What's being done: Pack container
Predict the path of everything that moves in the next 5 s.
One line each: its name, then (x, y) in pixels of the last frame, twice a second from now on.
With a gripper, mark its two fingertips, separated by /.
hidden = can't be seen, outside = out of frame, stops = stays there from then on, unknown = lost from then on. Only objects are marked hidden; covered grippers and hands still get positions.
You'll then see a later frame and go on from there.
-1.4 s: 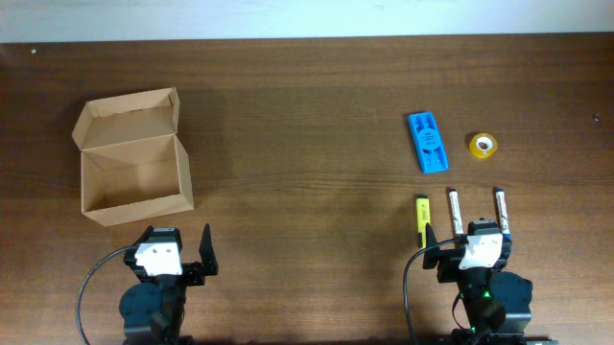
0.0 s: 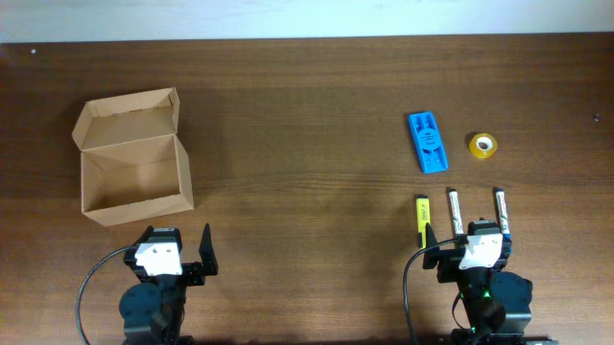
open cardboard box: (133, 157) (133, 157) (133, 157) (133, 157) (133, 157) (133, 157) (133, 157) (133, 157) (136, 158) (159, 150) (249, 100)
robot's left gripper: (154, 229)/(206, 226) (154, 229)/(206, 226) (154, 229)/(206, 226) (151, 217)/(203, 214) (138, 159)/(193, 155) (141, 132)/(195, 132) (155, 178)/(202, 173) (170, 179)/(203, 173) (187, 183)/(191, 182) (207, 173)/(207, 173) (307, 146)/(307, 146)
robot's right gripper: (429, 224)/(479, 220) (429, 224)/(479, 220) (429, 224)/(479, 220) (430, 219)/(480, 216) (442, 185)/(494, 187) (455, 149)/(510, 153) (460, 167)/(512, 177) (537, 172)/(579, 205) (562, 178)/(595, 220) (561, 181)/(593, 222) (555, 187)/(588, 229)

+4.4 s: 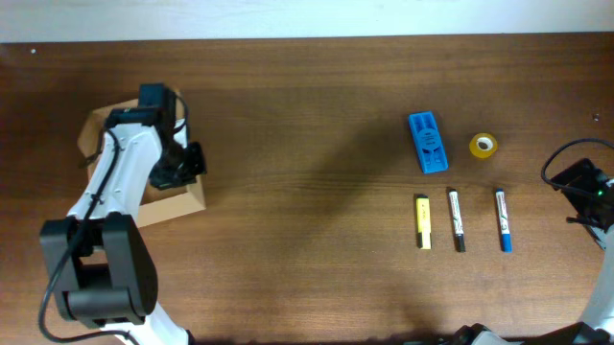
open cardboard box: (141, 160) (231, 110) (286, 119) (301, 131) (305, 137) stops
robot's left gripper: (197, 181)/(197, 181) (291, 140)/(291, 140) (344, 161)/(344, 161) (349, 168)/(349, 168) (328, 168)/(371, 168) (315, 123)/(367, 128) (206, 86)/(261, 80) (122, 89)/(175, 71) (116, 90)/(169, 71) stops
robot's right gripper: (561, 180)/(594, 222) (557, 185)/(590, 227) (552, 190)/(585, 233) (547, 189)/(579, 230) (546, 188)/(578, 230) (545, 188)/(576, 230) (486, 140)/(531, 158) (441, 132)/(483, 137) (413, 147)/(452, 142) (412, 155)/(449, 151) (419, 153)/(440, 151)

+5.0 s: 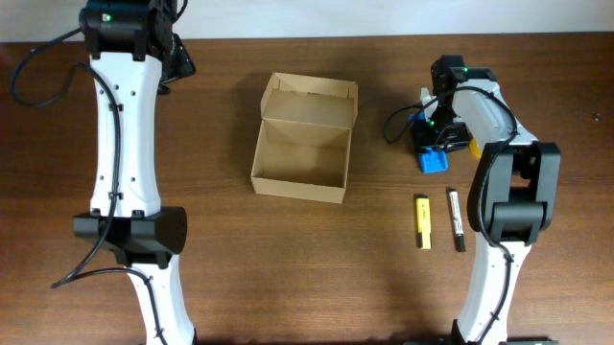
blue whiteboard eraser: (428, 142) (428, 144) (435, 134) (382, 104) (320, 115) (294, 140) (303, 157) (305, 167) (306, 169) (304, 162) (305, 162)
robot's right gripper: (419, 153)/(440, 151) (424, 154)/(436, 153) (429, 144)/(441, 143) (400, 99)/(415, 95) (311, 130)/(321, 119) (298, 145)/(304, 132) (311, 162)/(316, 150) (313, 173)/(318, 161) (313, 176)/(319, 163) (305, 169)/(319, 142) (317, 155)/(335, 130)

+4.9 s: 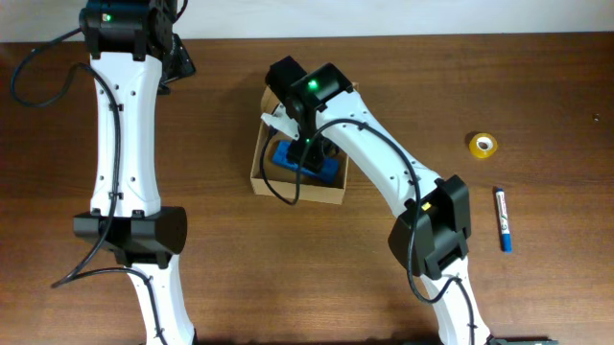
yellow tape roll: (483, 146) (483, 146) (483, 146) (483, 146) (483, 146) (486, 148) (490, 153) (478, 119) (370, 116) (306, 138) (301, 164)
robot's right gripper: (311, 164)/(326, 138) (468, 84)/(508, 74) (514, 122)/(548, 132) (492, 143)/(521, 155) (488, 141)/(516, 153) (489, 151)/(504, 158) (496, 156)/(496, 156) (488, 121)/(488, 121) (367, 99)/(367, 98) (309, 125)/(309, 124) (301, 159)/(301, 159)

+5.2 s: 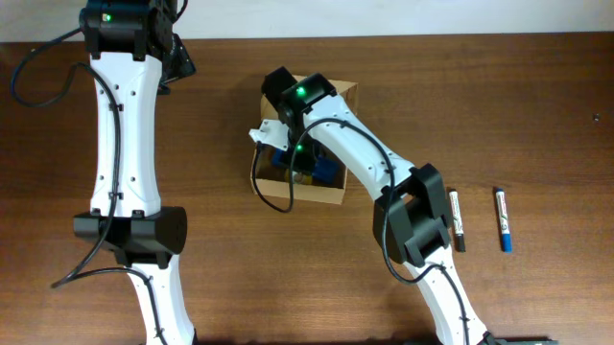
yellow tape roll: (298, 174) (280, 175) stops
yellow highlighter: hidden hidden (423, 222) (423, 222) (423, 222) (423, 222) (425, 221) (433, 171) (404, 139) (345, 157) (298, 171)
robot's right gripper: (298, 166)/(298, 166) (293, 182)/(303, 160) (330, 118)/(353, 88) (440, 150)/(478, 141) (417, 193)/(447, 195) (411, 222)/(437, 225) (423, 224)/(428, 224) (429, 176)/(432, 177) (389, 94)/(393, 92) (289, 140)/(290, 136) (299, 176)/(299, 173)

